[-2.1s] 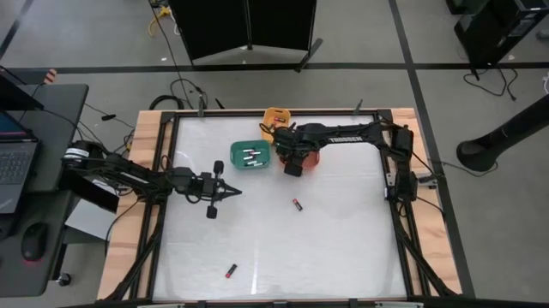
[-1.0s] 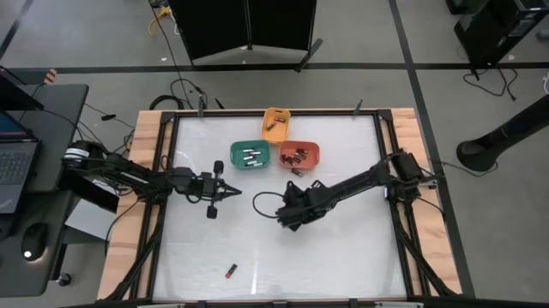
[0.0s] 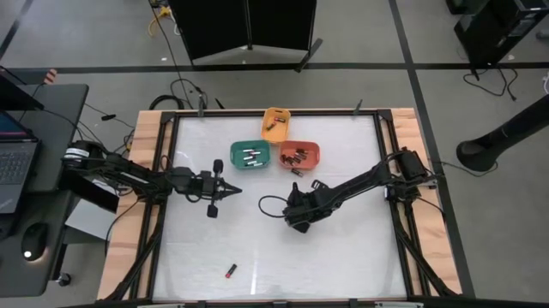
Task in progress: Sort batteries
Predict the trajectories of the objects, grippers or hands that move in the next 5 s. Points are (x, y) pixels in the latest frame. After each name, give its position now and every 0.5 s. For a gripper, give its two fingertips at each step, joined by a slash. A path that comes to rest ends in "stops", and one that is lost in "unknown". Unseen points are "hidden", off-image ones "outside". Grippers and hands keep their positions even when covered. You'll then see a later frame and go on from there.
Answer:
robot's right gripper: (304, 206)/(306, 204) (294, 171)/(296, 169) (280, 132)/(281, 130) (278, 130)/(279, 128) (279, 132)/(280, 130) (281, 131)/(282, 128) (284, 126)/(285, 123) (316, 167)/(317, 166) (374, 201)/(374, 201) (380, 193)/(380, 193) (386, 183)/(386, 182)

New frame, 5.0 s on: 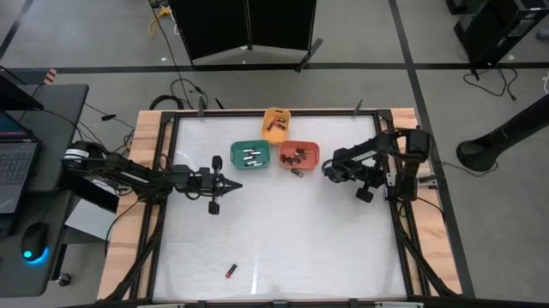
black and copper battery: (297, 172) (297, 172) (297, 172) (297, 172) (297, 172) (297, 173) (296, 174) (294, 178) stops
robot's right gripper: (386, 183)/(386, 182) (385, 185)/(385, 185) (385, 189)/(385, 189) (387, 190)/(387, 190) (387, 191)/(388, 191) (380, 190)/(380, 190) (374, 180)/(374, 179) (362, 184)/(359, 175) (357, 183)/(355, 177) (352, 184)/(352, 181) (312, 189)/(313, 186)

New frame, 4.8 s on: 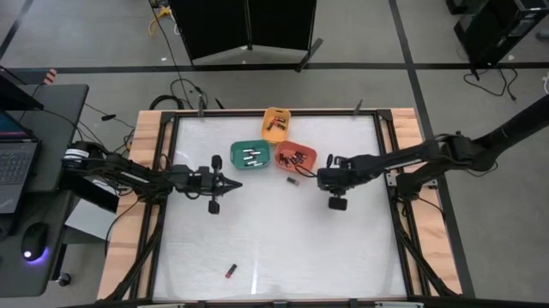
white battery: hidden (286, 189) (279, 192) (277, 194) (277, 194) (277, 195) (276, 197) (275, 198) (276, 196) (276, 195) (276, 185)
robot's left gripper: (242, 184)/(242, 185) (252, 183)/(252, 184) (270, 186)/(269, 194) (281, 189)/(279, 200) (281, 191)/(280, 199) (281, 192)/(280, 198) (280, 197)/(278, 205) (281, 197)/(278, 206) (284, 197)/(283, 200) (284, 195)/(283, 198) (280, 184)/(280, 187)
robot's right gripper: (333, 188)/(334, 185) (289, 191)/(290, 189) (277, 195)/(277, 192) (277, 195)/(277, 192) (277, 195)/(277, 192) (276, 195)/(277, 192) (275, 197)/(276, 194) (275, 197)/(275, 194) (275, 197)/(276, 194) (275, 198)/(276, 193) (276, 192)/(278, 183)

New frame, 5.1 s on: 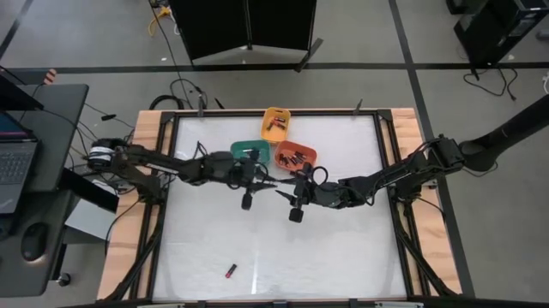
white battery: (276, 183) hidden hidden hidden hidden hidden (250, 160) stops
robot's left gripper: (278, 180)/(277, 183) (259, 150)/(259, 153) (255, 149)/(255, 151) (255, 150)/(256, 155) (264, 148)/(265, 155) (254, 163)/(254, 171) (253, 167)/(253, 175) stops
robot's right gripper: (276, 192)/(278, 183) (279, 190)/(281, 181) (280, 190)/(283, 181) (280, 190)/(283, 181) (291, 193)/(293, 185) (298, 187)/(298, 186) (305, 179)/(305, 178) (302, 183)/(302, 182) (300, 183)/(304, 176) (300, 181)/(304, 174) (299, 178)/(302, 171)

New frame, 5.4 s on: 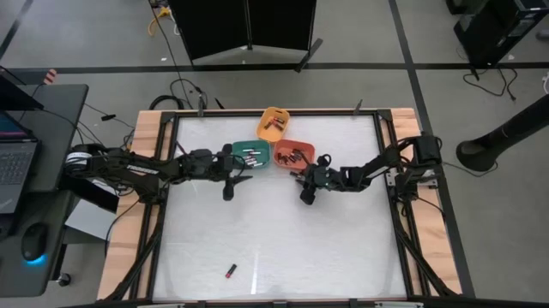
black and copper battery: (295, 175) (294, 185) hidden hidden hidden (289, 160) stops
robot's left gripper: (253, 168)/(253, 176) (253, 170)/(253, 178) (252, 171)/(253, 179) (252, 172)/(253, 180) (253, 175)/(253, 183) (247, 196)/(246, 205) (225, 238)/(225, 246) (227, 270)/(228, 278) (231, 261)/(234, 274) (229, 263)/(233, 275) (225, 264)/(226, 270)
robot's right gripper: (296, 181)/(300, 174) (297, 186)/(298, 184) (290, 164)/(291, 162) (290, 154)/(292, 151) (292, 154)/(295, 149) (298, 157)/(299, 155) (297, 190)/(297, 190) (302, 213)/(302, 212) stops

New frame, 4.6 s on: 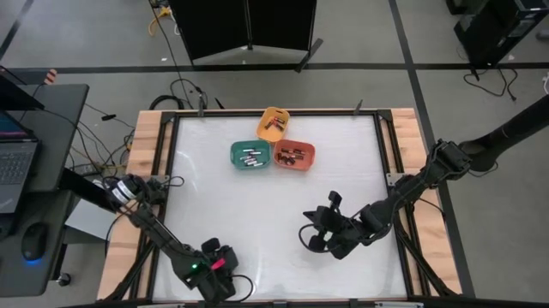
robot's left gripper: (228, 263)/(232, 275) (227, 262)/(227, 266) (236, 227)/(237, 229) (251, 168)/(252, 171) (257, 124)/(258, 126) (269, 126)/(270, 127) (268, 126)/(269, 127) (267, 127)/(268, 129) (266, 129)/(267, 130) (265, 128)/(267, 131) (271, 118)/(273, 122)
robot's right gripper: (305, 214)/(305, 214) (303, 209)/(303, 208) (294, 202)/(294, 202) (293, 195)/(293, 195) stops

